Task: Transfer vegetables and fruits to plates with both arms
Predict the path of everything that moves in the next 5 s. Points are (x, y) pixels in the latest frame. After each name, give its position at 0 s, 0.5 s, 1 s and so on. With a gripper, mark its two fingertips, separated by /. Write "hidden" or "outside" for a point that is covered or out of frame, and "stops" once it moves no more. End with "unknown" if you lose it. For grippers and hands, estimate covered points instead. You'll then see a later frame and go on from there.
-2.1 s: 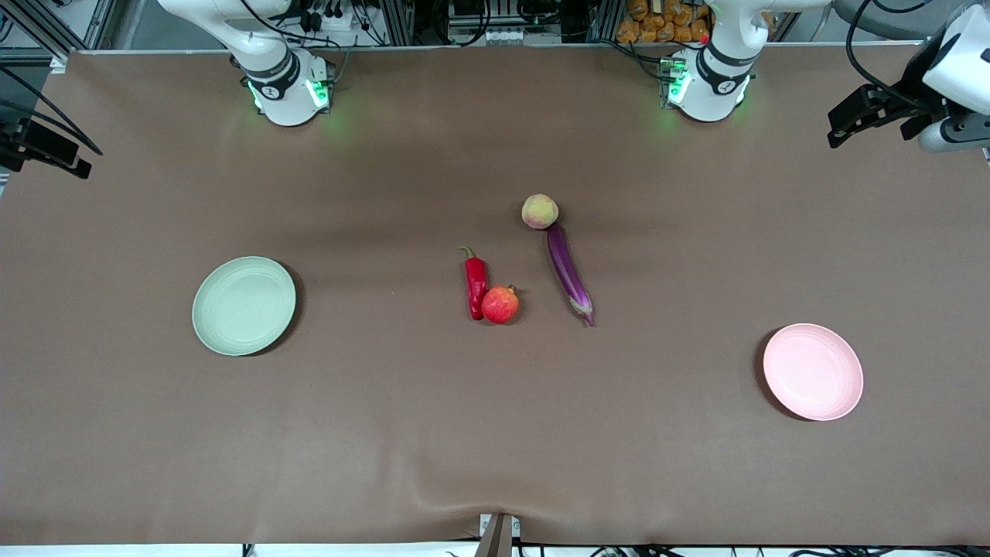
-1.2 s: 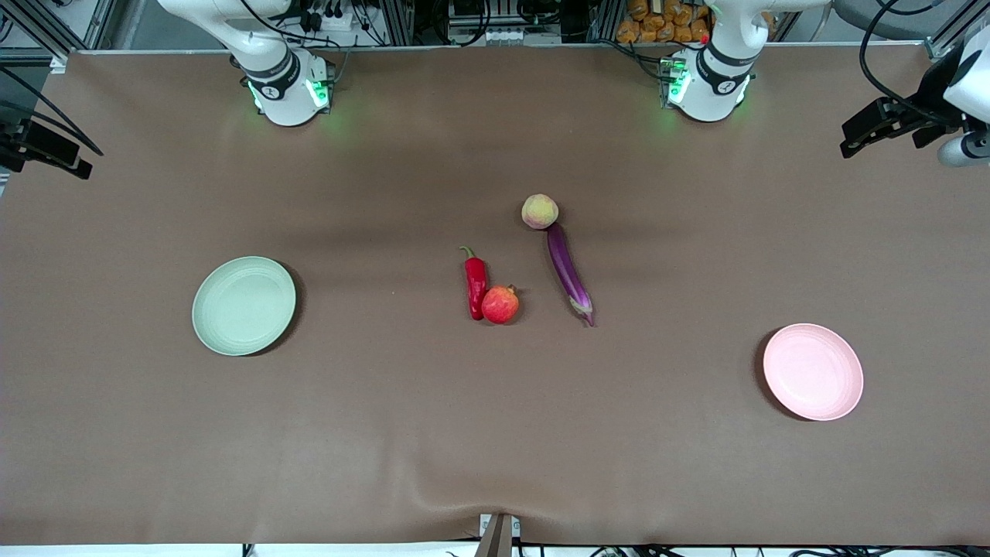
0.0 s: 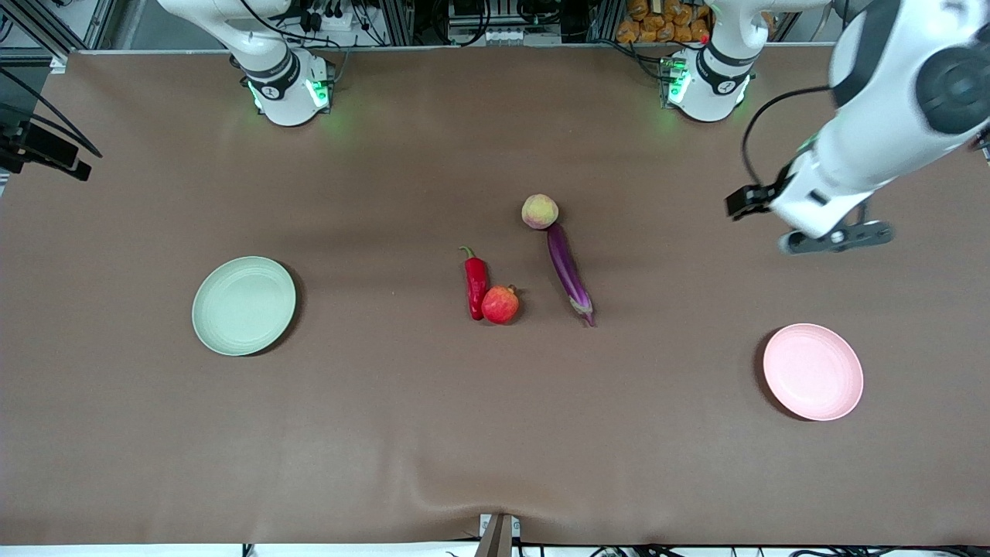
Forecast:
purple eggplant: (568, 274) (568, 274) (568, 274) (568, 274) (583, 281) (638, 297) (721, 315) (805, 333) (810, 350) stops
robot's left gripper: (736, 215)/(792, 209) (655, 252)/(701, 244) (570, 257)/(609, 245) (548, 267)/(582, 249) (559, 274)/(575, 264) (642, 296)/(658, 288) (766, 310)/(782, 306) (798, 326)/(816, 325) (800, 344)/(818, 344) (797, 344)/(818, 344) (791, 353)/(837, 353)
robot's right gripper: (25, 168)/(87, 174) (19, 168)/(82, 176) (26, 188)/(89, 198) (40, 197)/(103, 206) (72, 207)/(129, 214) (168, 221)/(209, 245) (309, 257)/(341, 292) (410, 292)/(434, 328) (469, 298)/(492, 330) (487, 285)/(510, 315) (487, 293)/(506, 317)

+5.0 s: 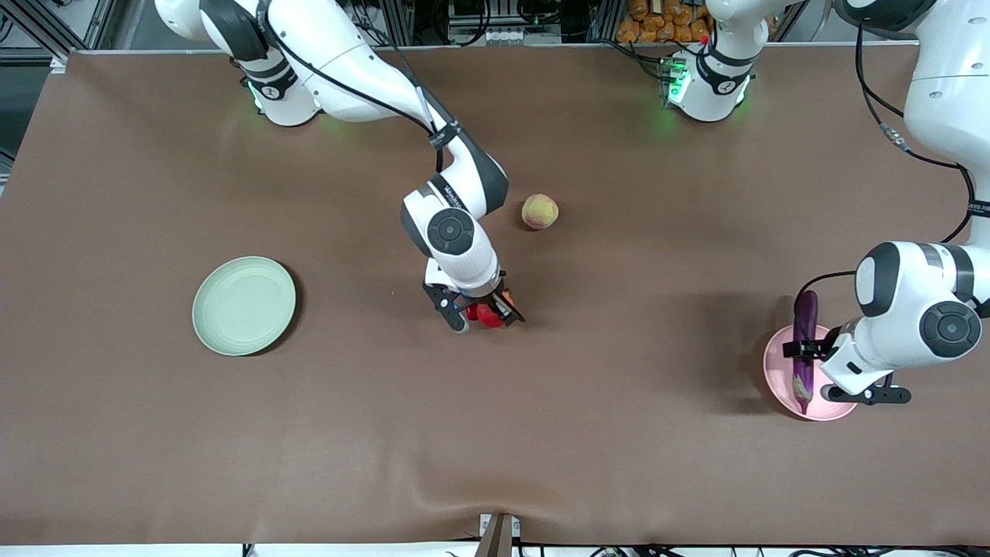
red pomegranate: (495, 308) (398, 313) (302, 318) (243, 316) (233, 305) (222, 294) (221, 286) (232, 283) hidden (221, 297) (219, 292)
red chili pepper: (475, 285) (475, 285) (475, 285) (475, 285) (475, 285) (475, 285) (487, 293) (525, 316) (683, 359) (803, 361) (816, 366)
robot's left gripper: (790, 354)/(836, 354) (749, 356)/(795, 353) (659, 348)/(704, 339) (551, 339)/(595, 332) (485, 293)/(526, 285) (462, 270)/(500, 264) (471, 274)/(494, 270) (505, 303)/(523, 297) (664, 339)/(685, 335) (800, 338)/(820, 342) (825, 349)/(844, 356)
robot's right gripper: (486, 293)/(505, 317) (448, 293)/(471, 320) (312, 315)/(345, 335) (175, 296)/(211, 306) (178, 276)/(209, 282) (191, 280)/(221, 285) (201, 281)/(233, 288) (215, 274)/(254, 288) (298, 254)/(335, 277) (440, 223)/(475, 248) (507, 204)/(540, 228)

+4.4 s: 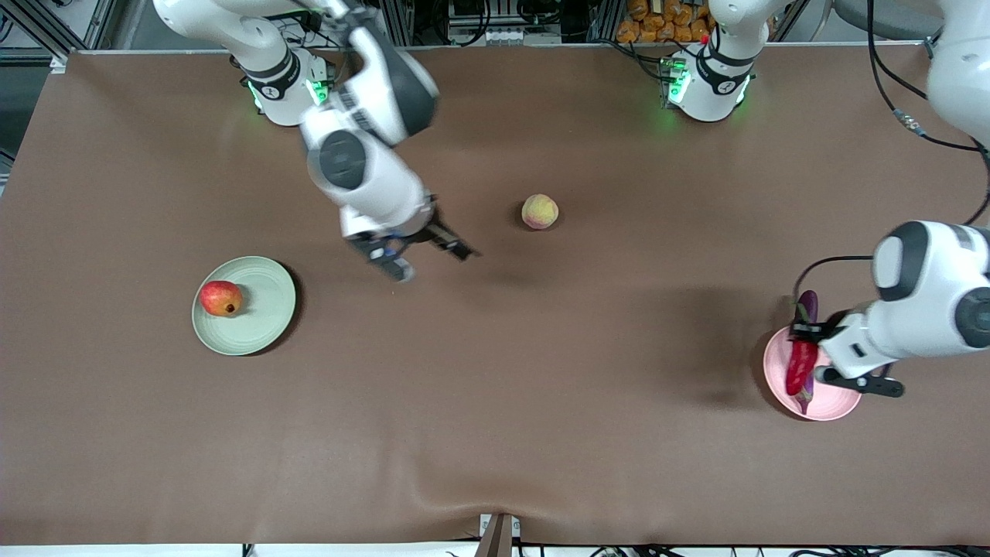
red chili pepper: (801, 360) (814, 366) (827, 371) stops
yellow-pink peach: (540, 212) (540, 212) (540, 212) (538, 214) (533, 219) (458, 245) (320, 291) (240, 314) (235, 317) (249, 317) (244, 323)
robot's left gripper: (792, 337)/(812, 341) (824, 349)/(843, 357) (822, 349)/(845, 359) (823, 346)/(867, 364) (850, 323)/(902, 339) (881, 288)/(945, 301) (899, 270)/(966, 282) (865, 237)/(933, 243) (849, 219)/(913, 221) (823, 195)/(884, 193) (825, 179)/(887, 175)
robot's right gripper: (427, 227)/(462, 252) (504, 205)/(537, 228) (519, 197)/(552, 218) (529, 194)/(560, 214) (523, 207)/(550, 225) (459, 230)/(491, 251) (296, 271)/(336, 287) (220, 302)/(255, 312) (222, 303)/(255, 311) (228, 299)/(263, 307) (218, 305)/(256, 314)

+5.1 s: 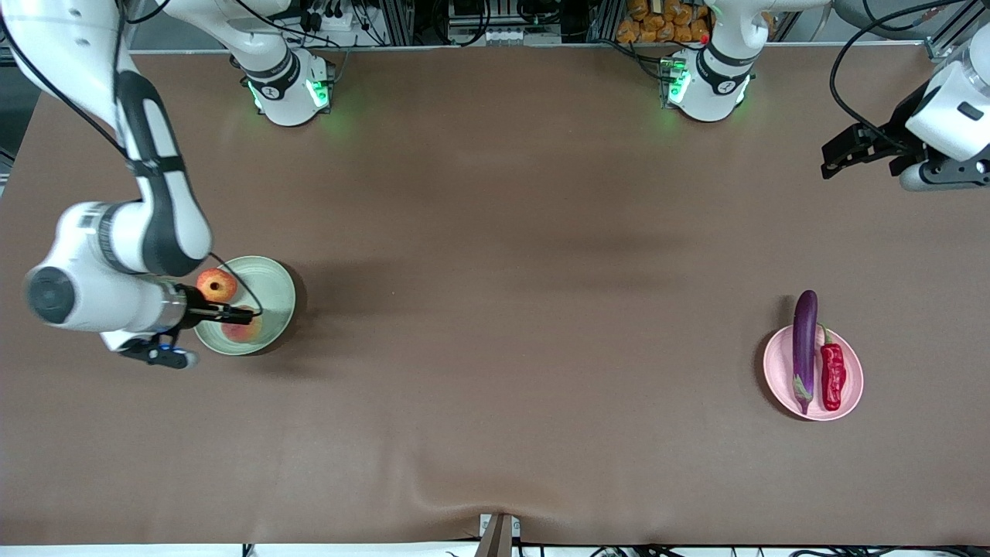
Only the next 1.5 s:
robot's left gripper: (825, 175)/(887, 171) (832, 155)/(896, 151) (846, 133)/(913, 129) (852, 138)/(920, 135)
robot's right gripper: (207, 307)/(247, 315) (124, 294)/(174, 304) (50, 239)/(106, 251) (41, 187)/(102, 197)

